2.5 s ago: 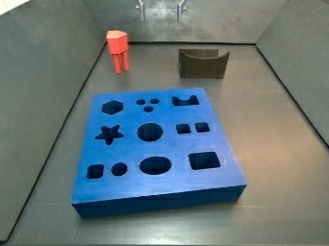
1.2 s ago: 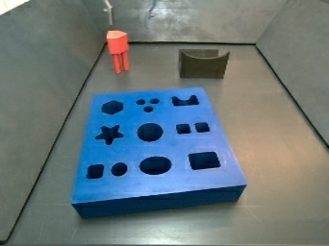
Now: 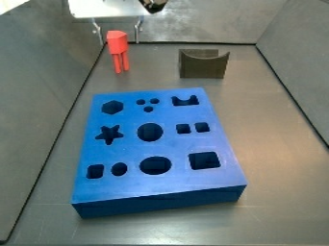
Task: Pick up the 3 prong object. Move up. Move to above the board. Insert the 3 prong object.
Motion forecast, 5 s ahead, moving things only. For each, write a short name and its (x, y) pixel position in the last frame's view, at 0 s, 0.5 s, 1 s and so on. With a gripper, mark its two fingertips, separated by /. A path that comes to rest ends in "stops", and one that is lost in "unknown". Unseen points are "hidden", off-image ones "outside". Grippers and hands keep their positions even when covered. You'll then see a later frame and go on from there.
red three-prong peg: (118, 50) (118, 50) (119, 49) (119, 48) (115, 45) (110, 40) (102, 25) (95, 10) (88, 2) hidden hidden
gripper: (136, 42)/(106, 44) (136, 48)/(106, 50) (129, 49)/(116, 50) (128, 48)/(114, 49) (126, 47)/(113, 48) (120, 39)/(105, 40) (113, 24)/(97, 26) (106, 7)/(89, 9) outside outside outside

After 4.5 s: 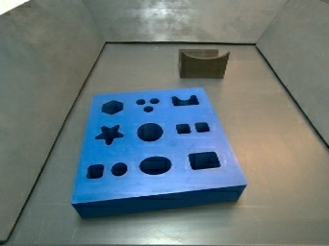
red three-prong peg: hidden hidden hidden hidden hidden hidden (145, 32) (142, 43) (137, 55) (138, 65) (143, 72)
gripper: outside outside outside outside outside (164, 2)/(139, 4) (160, 25)/(138, 31) (154, 41)/(134, 48) (149, 52)/(130, 60) (149, 59)/(132, 66) (153, 66)/(136, 73)

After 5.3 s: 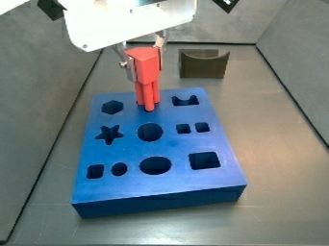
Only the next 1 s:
red three-prong peg: (145, 76) (143, 81) (141, 84)
gripper: (156, 72)/(140, 79) (154, 73)/(137, 80) (152, 80)/(136, 88)

